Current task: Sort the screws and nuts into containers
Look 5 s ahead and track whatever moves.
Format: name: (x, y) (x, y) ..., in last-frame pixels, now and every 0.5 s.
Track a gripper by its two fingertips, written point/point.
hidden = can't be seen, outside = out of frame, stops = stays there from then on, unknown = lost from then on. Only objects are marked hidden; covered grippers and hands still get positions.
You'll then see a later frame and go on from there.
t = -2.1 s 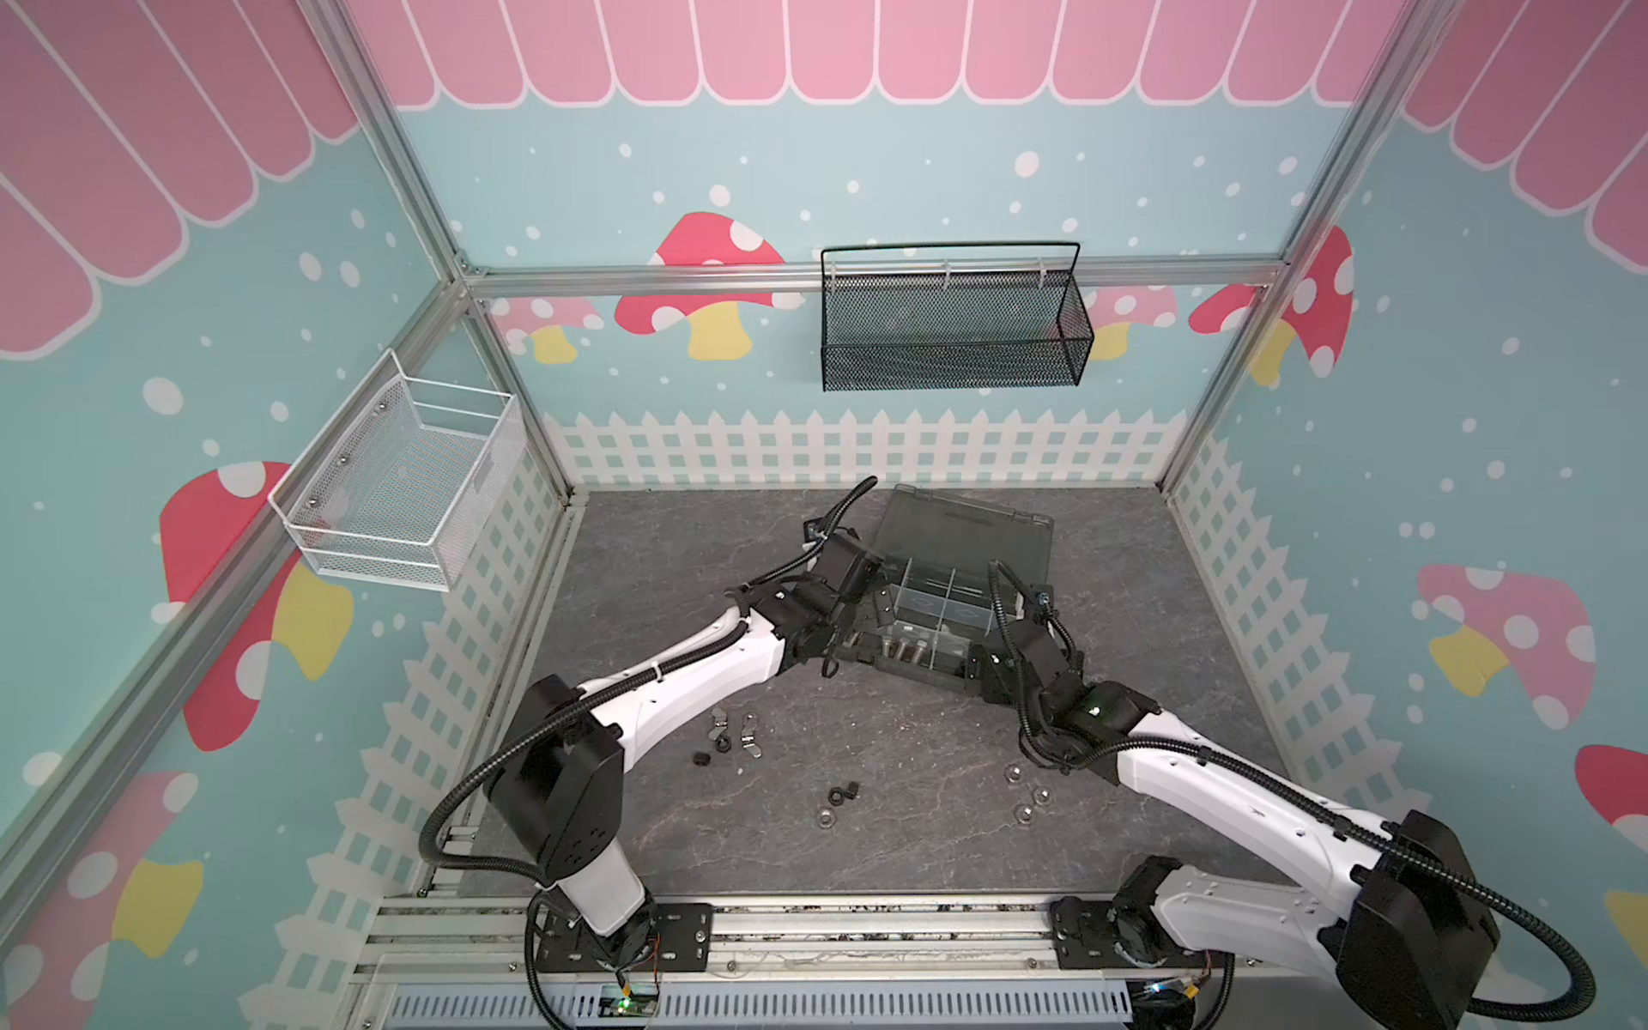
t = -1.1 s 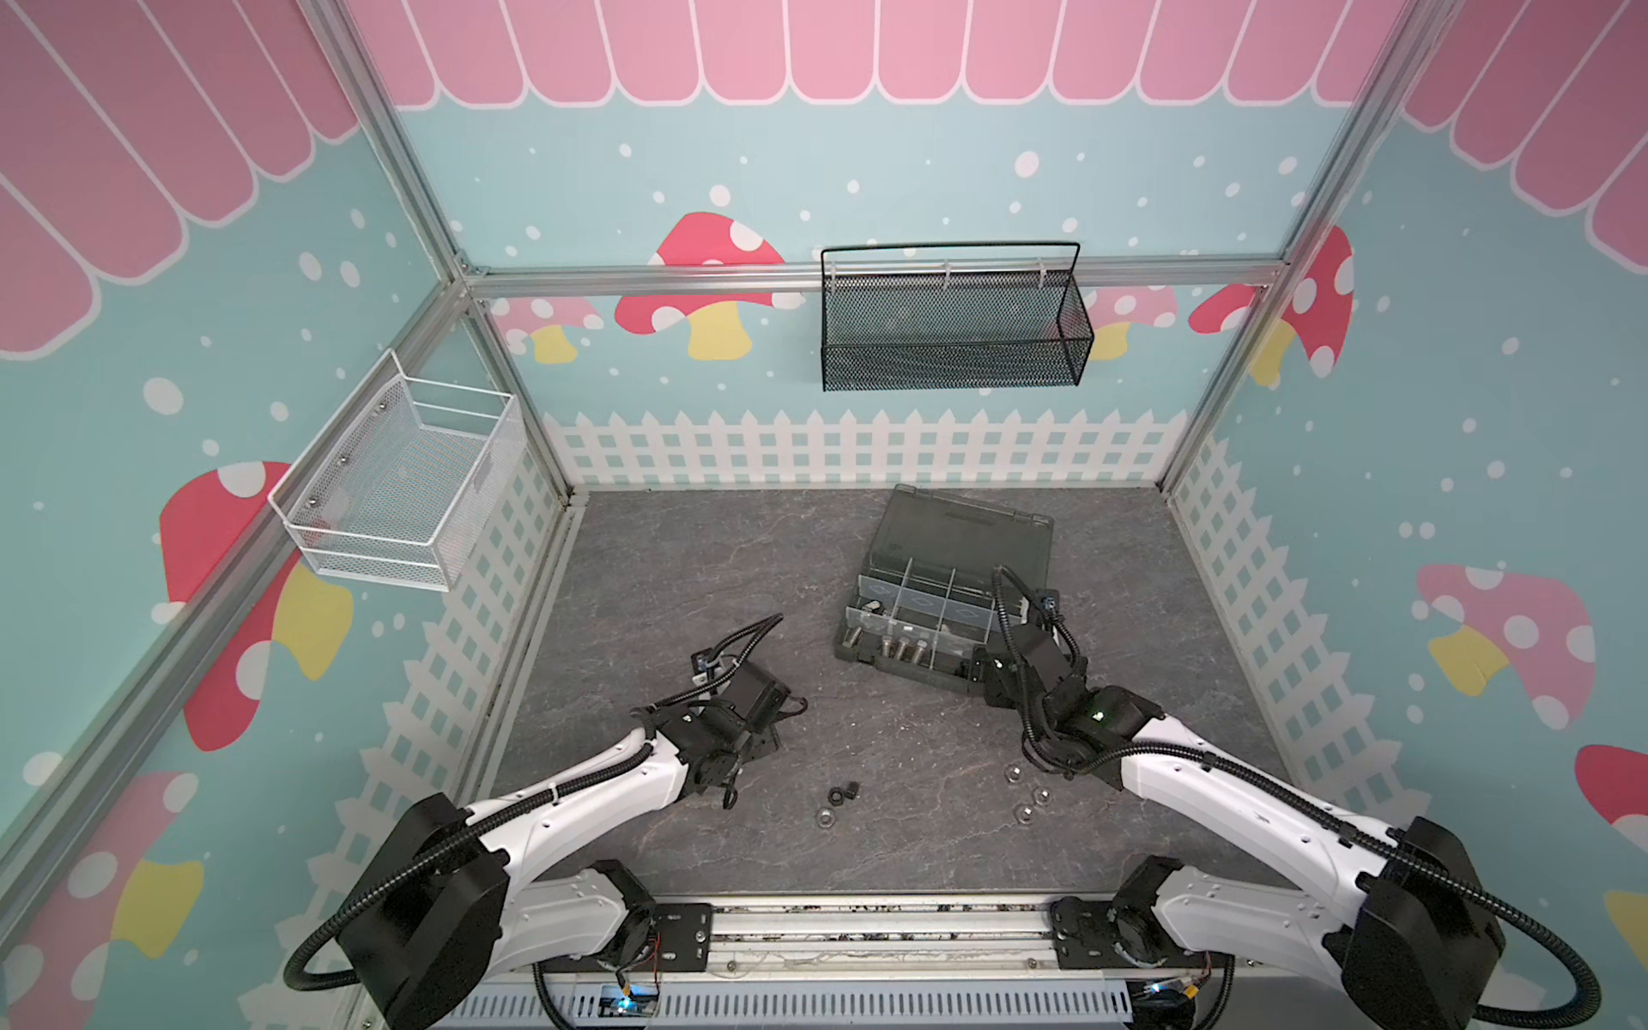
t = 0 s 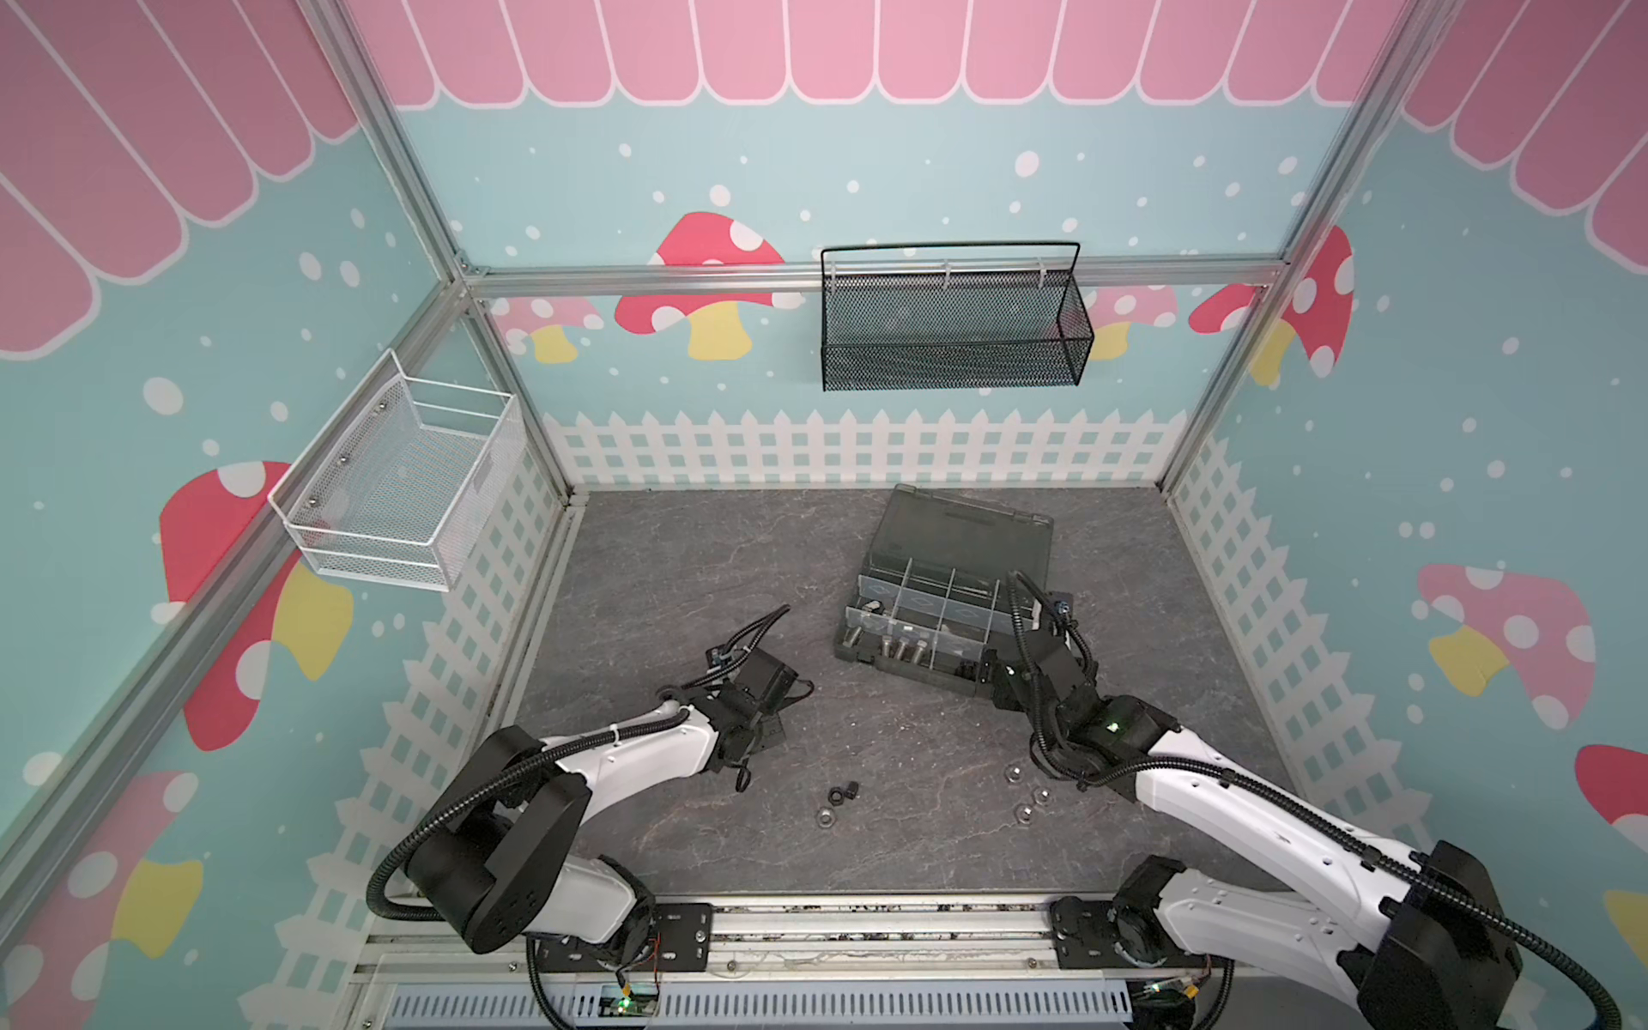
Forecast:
robot's left gripper: (746, 732)/(759, 727) (747, 733)/(757, 729) (784, 661)/(793, 658) (850, 605)/(859, 603) (880, 583)/(888, 581) (868, 586)/(889, 580) (854, 594)/(878, 588) (784, 638)/(827, 626) (695, 708)/(758, 684) (657, 740)/(717, 711) (670, 748)/(719, 728)

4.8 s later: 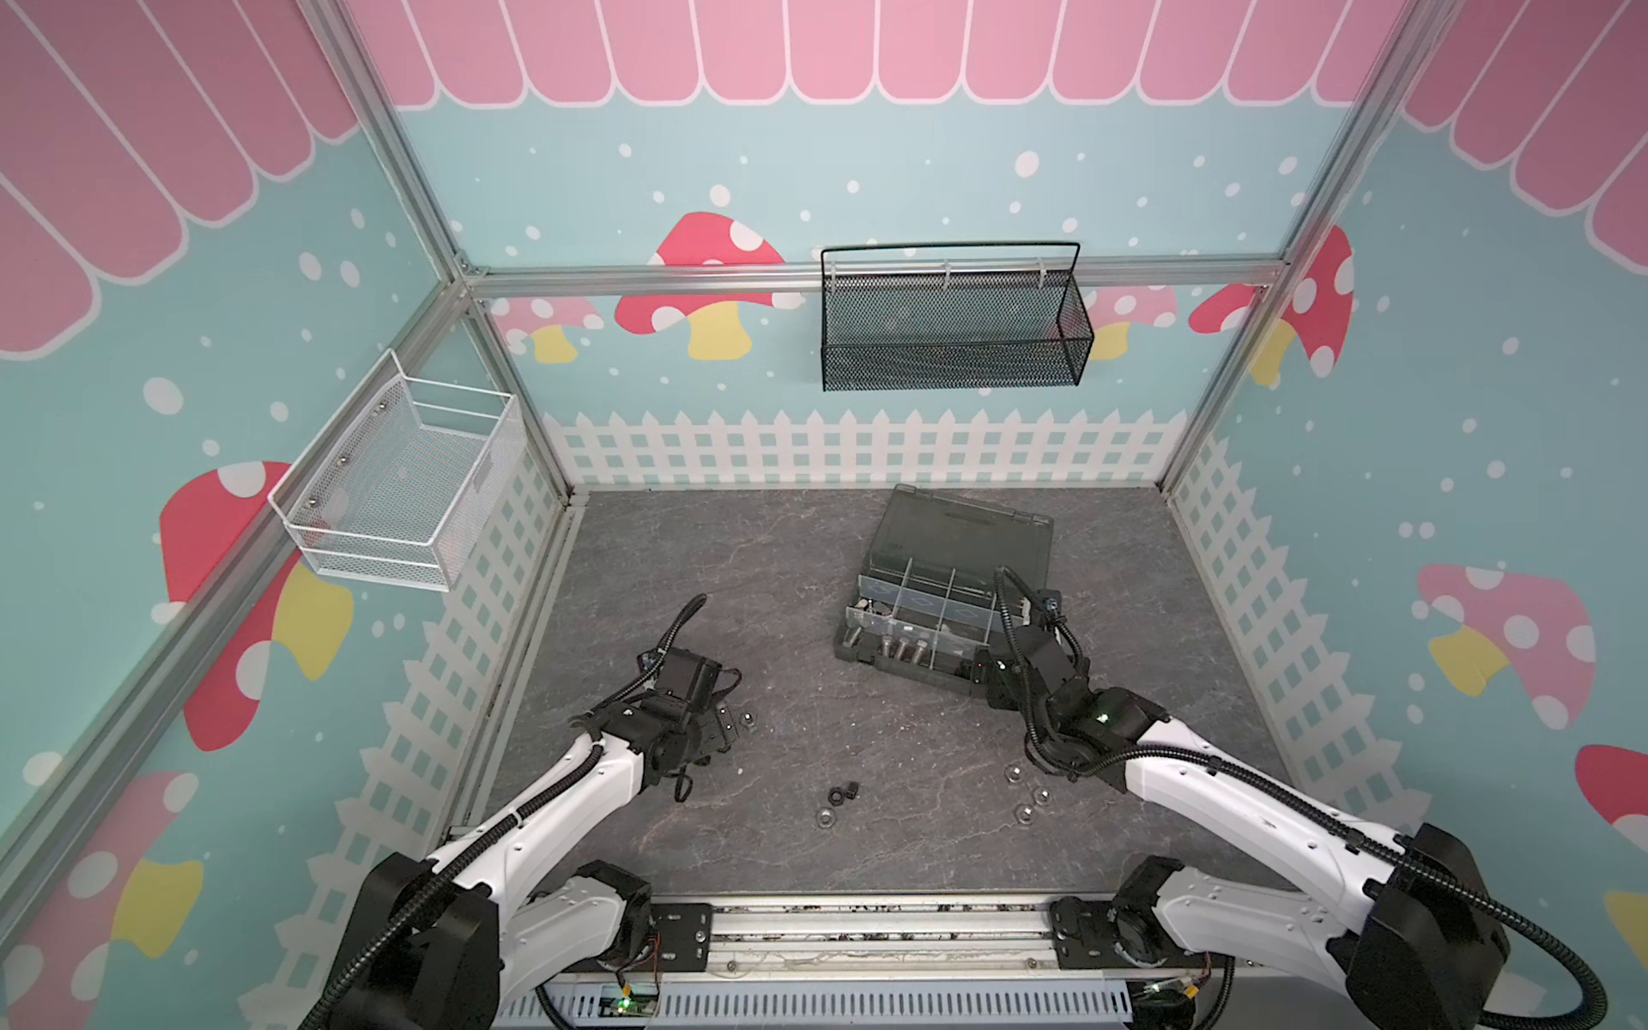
silver wing nut: (718, 724) hidden hidden hidden hidden hidden hidden hidden hidden (878, 608) (878, 608)
robot's left gripper: (664, 746)/(721, 721) (678, 735)/(721, 721) (698, 730)/(729, 722) (709, 724)/(726, 719) (714, 720)/(723, 717) (768, 655)/(776, 653) (850, 581)/(857, 580) (871, 577)/(879, 575) (866, 586)/(890, 580) (846, 577)/(892, 566) (791, 611)/(851, 592)
robot's right gripper: (981, 653)/(1049, 659) (981, 655)/(1048, 662) (981, 655)/(1049, 662) (981, 654)/(1049, 662) (982, 654)/(1050, 661) (982, 653)/(1050, 662) (986, 653)/(1053, 662) (992, 658)/(1060, 669) (991, 662)/(1059, 672) (990, 674)/(1058, 683) (1001, 712)/(1061, 720)

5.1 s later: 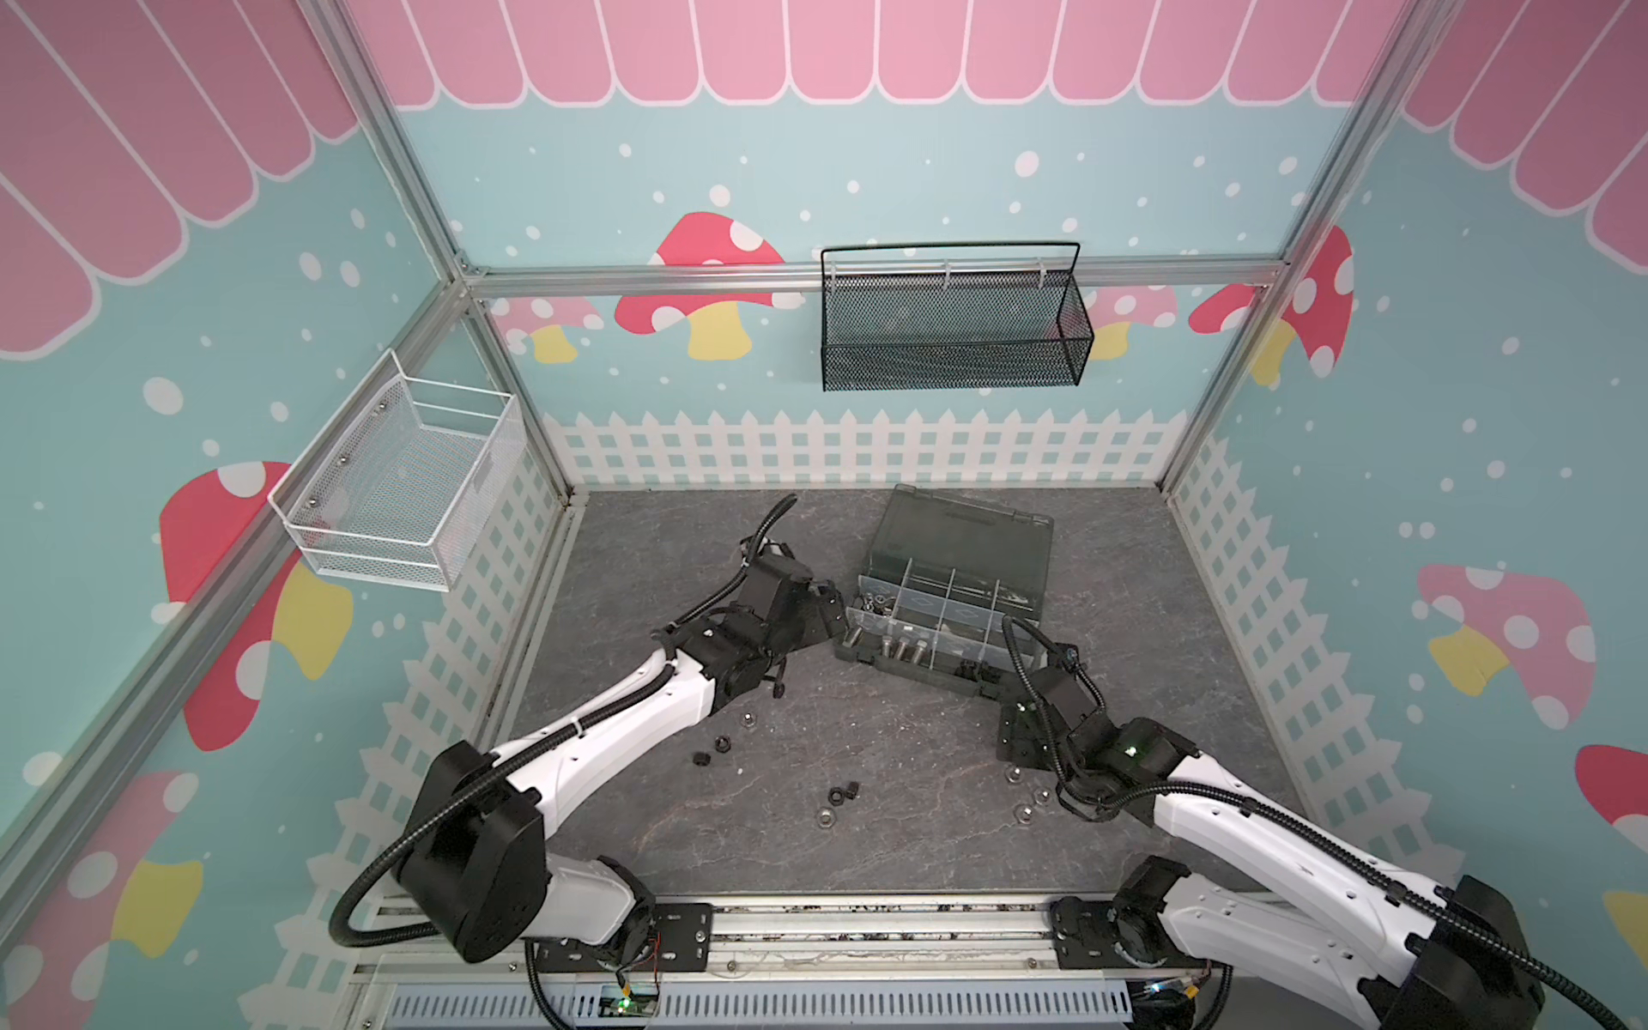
robot's left gripper: (780, 618)/(840, 598) (749, 667)/(803, 641) (758, 667)/(809, 640) (761, 666)/(812, 638) (756, 663)/(806, 634) (754, 665)/(805, 637) (753, 669)/(804, 640) (752, 668)/(803, 640) (741, 669)/(794, 639) stops
robot's right gripper: (1003, 724)/(1060, 730) (1019, 780)/(1058, 788) (1025, 792)/(1053, 798) (1028, 793)/(1049, 797) (1016, 785)/(1032, 787) (1006, 764)/(1021, 765) (982, 679)/(997, 678) (957, 607)/(972, 605) (952, 596)/(966, 593) (927, 599)/(940, 596) (918, 613)/(932, 609)

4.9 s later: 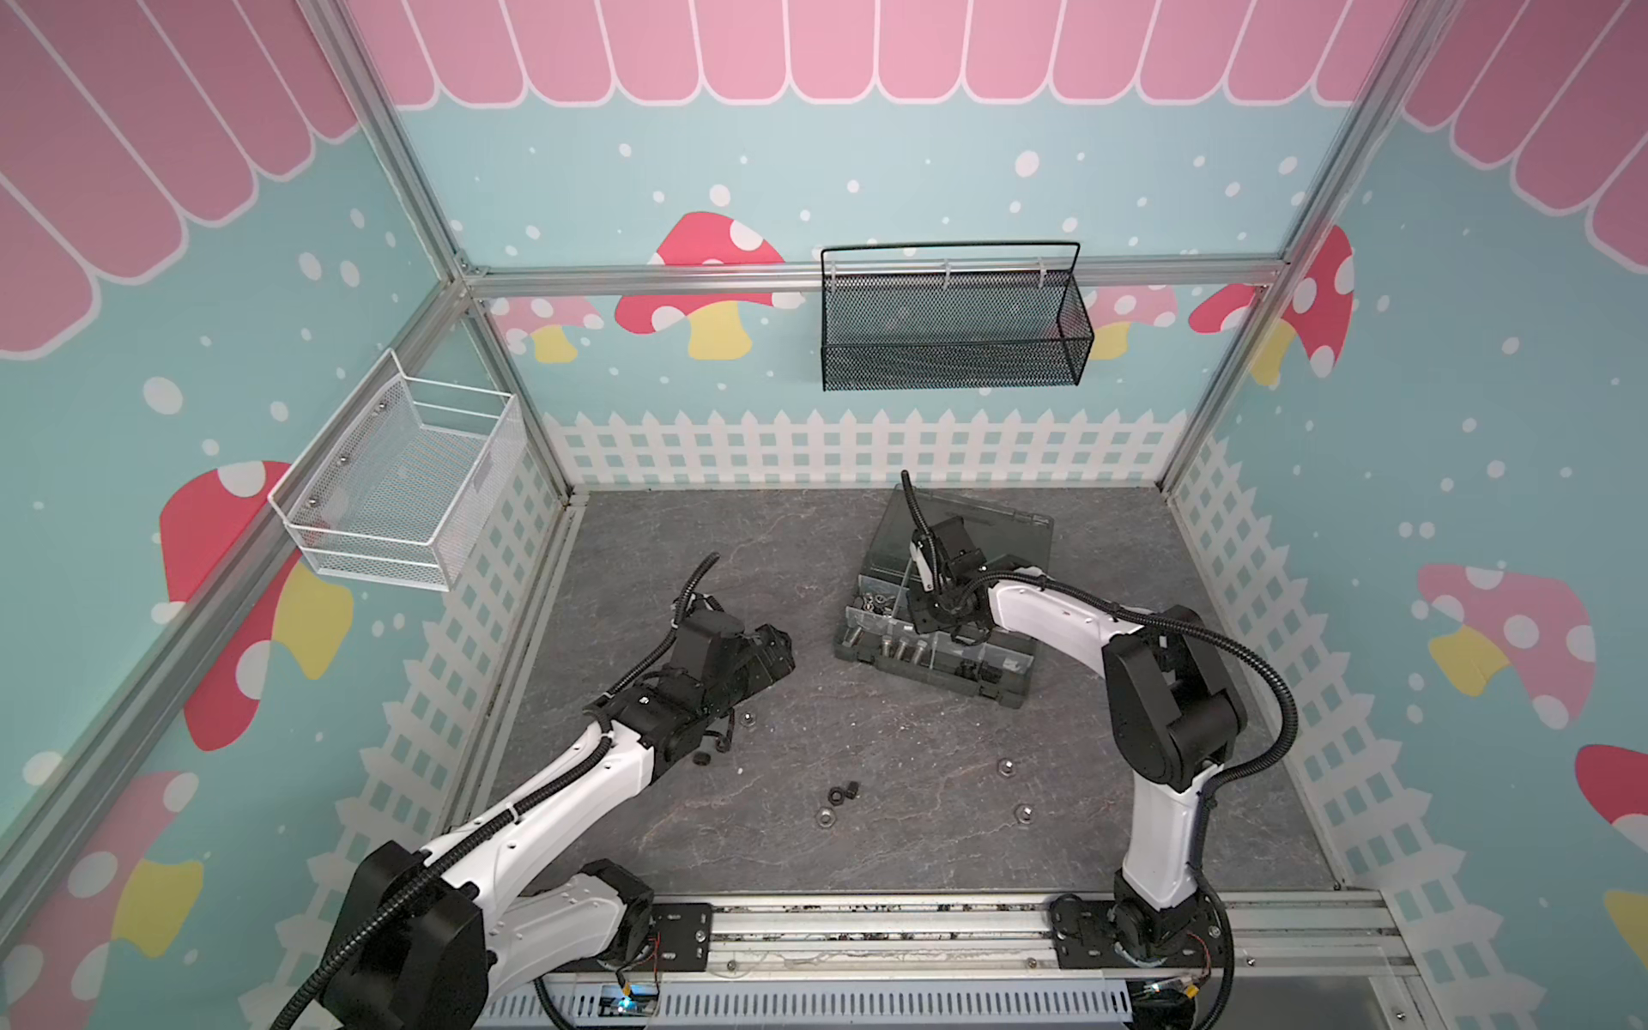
robot's left gripper: (735, 670)/(787, 640) (725, 664)/(777, 632) (713, 660)/(764, 626) (707, 667)/(758, 632) stops
robot's right gripper: (920, 612)/(932, 609) (916, 602)/(942, 594) (971, 658)/(1004, 652) (997, 730)/(1030, 729) (995, 760)/(1027, 759) (995, 772)/(1024, 771) (1000, 774)/(1024, 773) (1000, 767)/(1014, 766) (986, 754)/(1000, 753) (940, 649)/(953, 647) (918, 602)/(929, 599)

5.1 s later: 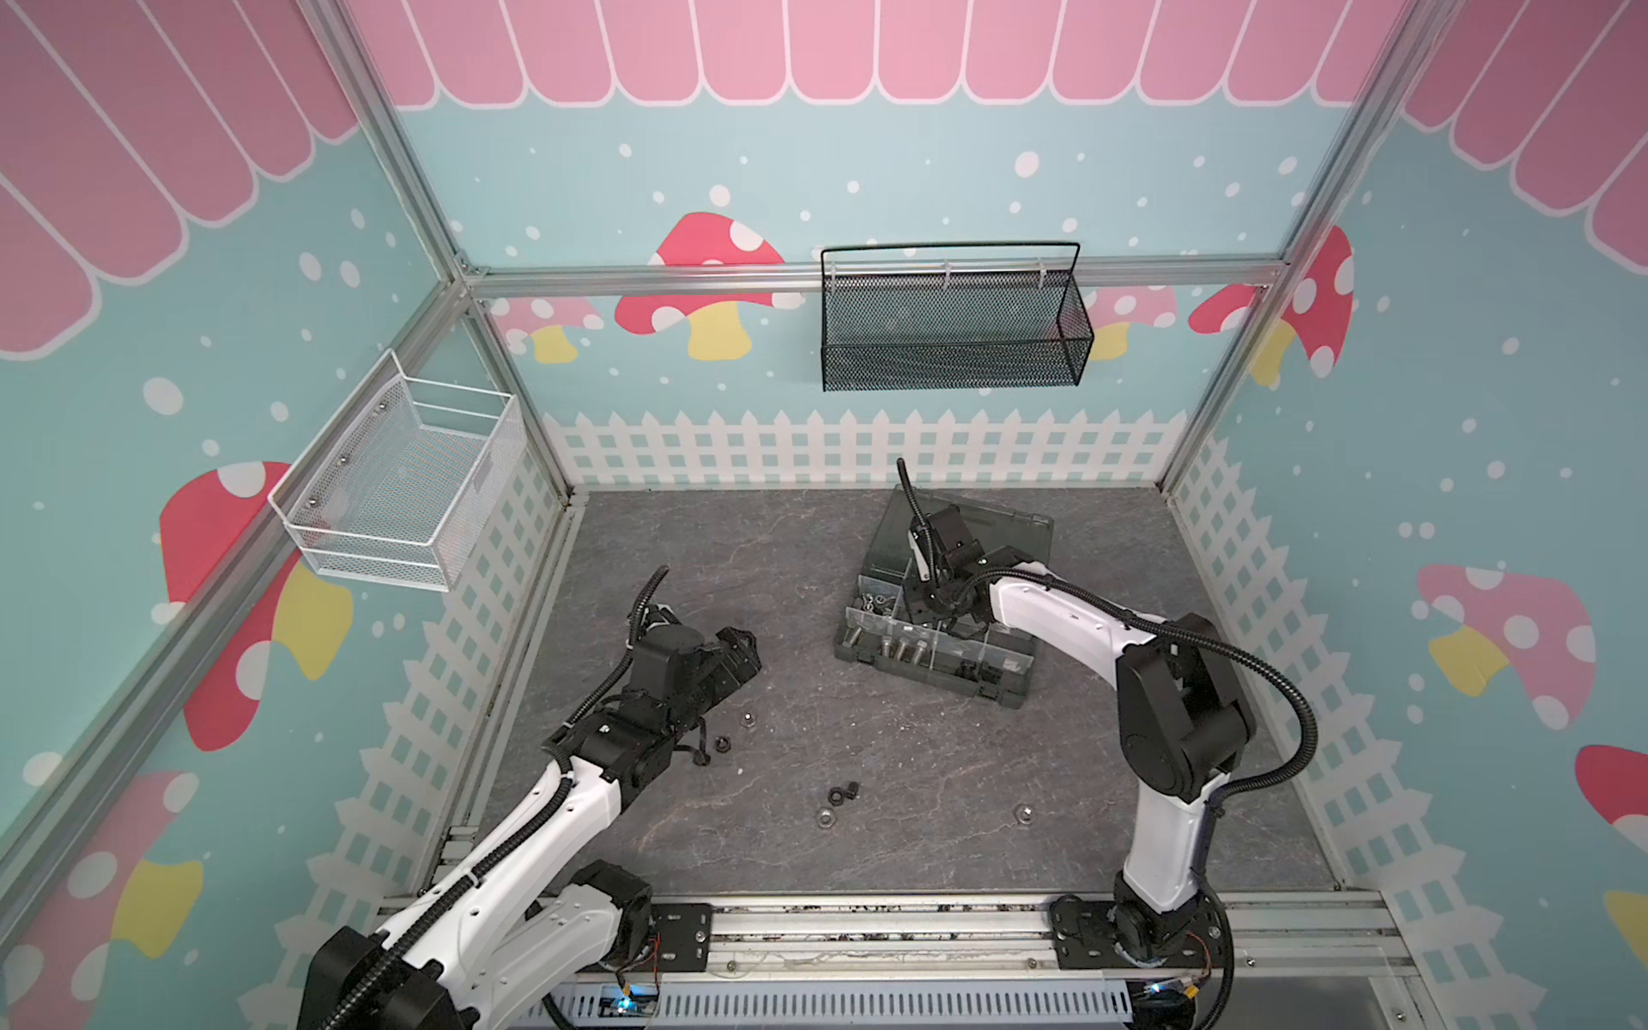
robot's right gripper: (916, 601)/(928, 598) (911, 609)/(930, 604) (919, 609)/(945, 602) (975, 678)/(1005, 672) (998, 735)/(1030, 735) (997, 801)/(1030, 803) (1006, 817)/(1039, 823) (1007, 816)/(1036, 822) (1000, 809)/(1019, 813) (991, 808)/(1006, 809) (956, 782)/(970, 782)

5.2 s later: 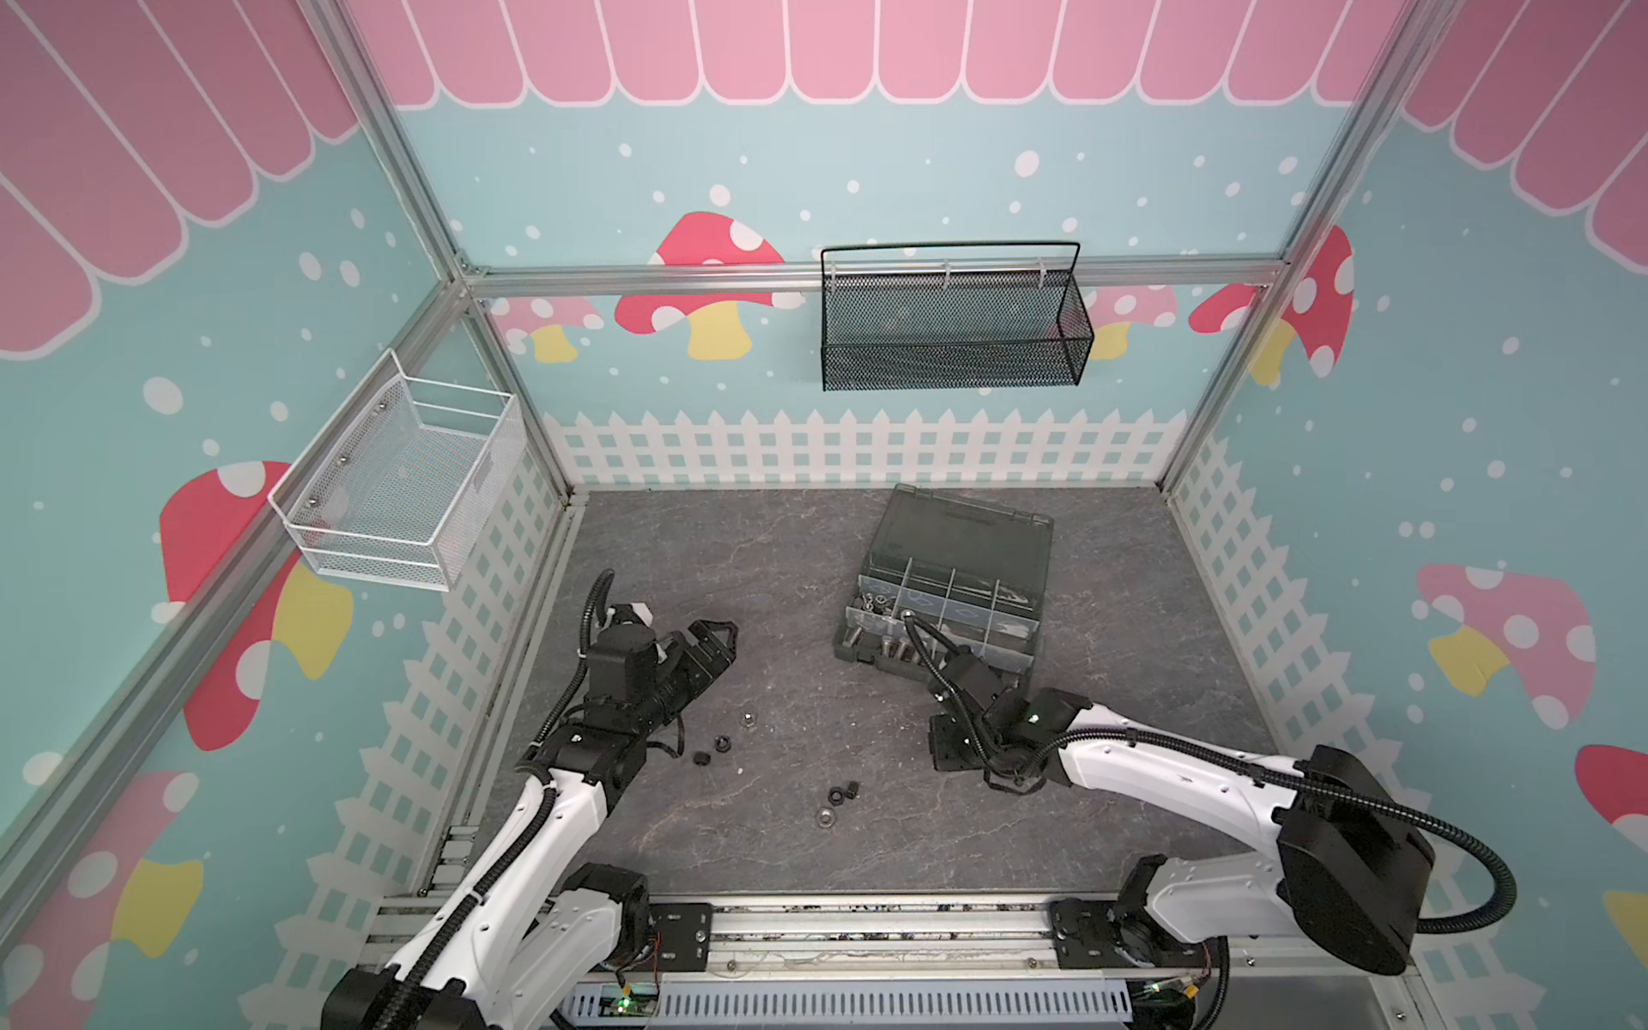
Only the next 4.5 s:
robot's left gripper: (694, 668)/(734, 628) (691, 674)/(730, 634) (684, 681)/(723, 640) (679, 682)/(718, 640) (677, 687)/(717, 645) (676, 687)/(716, 645) (674, 691)/(714, 647) (654, 717)/(695, 667) (632, 728)/(672, 676) (623, 735)/(664, 681)
robot's right gripper: (934, 743)/(948, 742) (905, 654)/(918, 651) (915, 600)/(928, 597) (918, 604)/(930, 601) (913, 610)/(929, 605) (911, 608)/(927, 604) (882, 588)/(902, 581) (813, 675)/(834, 661) (758, 700)/(777, 685) (742, 712)/(762, 694)

